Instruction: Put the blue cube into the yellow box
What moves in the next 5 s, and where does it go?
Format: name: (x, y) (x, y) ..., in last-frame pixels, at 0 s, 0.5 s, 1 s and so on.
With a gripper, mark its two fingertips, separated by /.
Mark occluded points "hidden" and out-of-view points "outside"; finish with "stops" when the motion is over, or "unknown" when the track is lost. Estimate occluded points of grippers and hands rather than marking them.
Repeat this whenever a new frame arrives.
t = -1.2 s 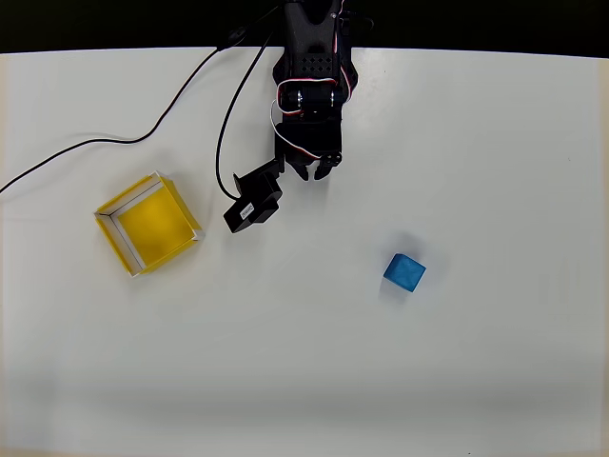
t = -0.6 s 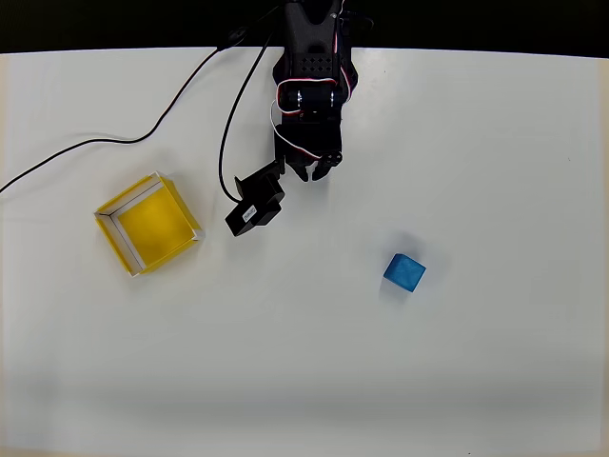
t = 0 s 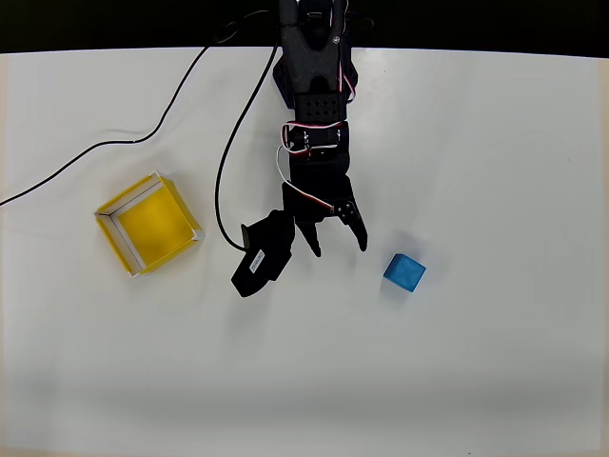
blue cube: (404, 272) (404, 272) (402, 279) (399, 284) (396, 288) (365, 298) (254, 312) (194, 287) (151, 253) (143, 235) (158, 226)
black robot gripper: (319, 256)/(364, 250) (363, 276)/(409, 255) (370, 290)/(415, 268) (376, 296)/(415, 278) (381, 301)/(414, 287) (351, 310)/(383, 300) (236, 317)/(271, 323) (176, 287)/(208, 304) (135, 249)/(161, 272) (121, 232)/(149, 260) (126, 229)/(161, 259)

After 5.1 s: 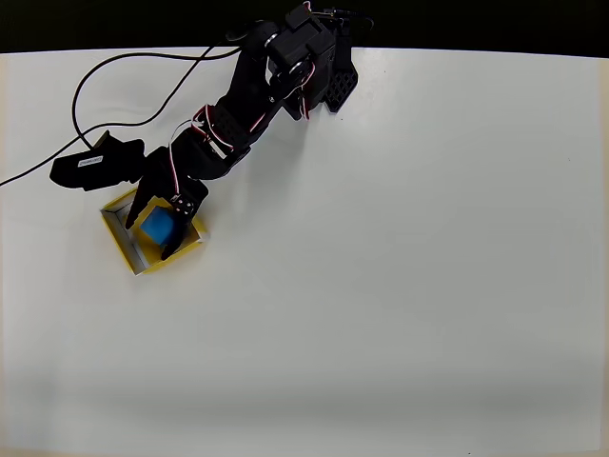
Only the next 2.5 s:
black robot gripper: (127, 228)/(163, 259) (216, 251)/(238, 264) (291, 261)/(301, 260) (303, 228)/(311, 227) (300, 204)/(310, 203) (298, 179)/(308, 179)

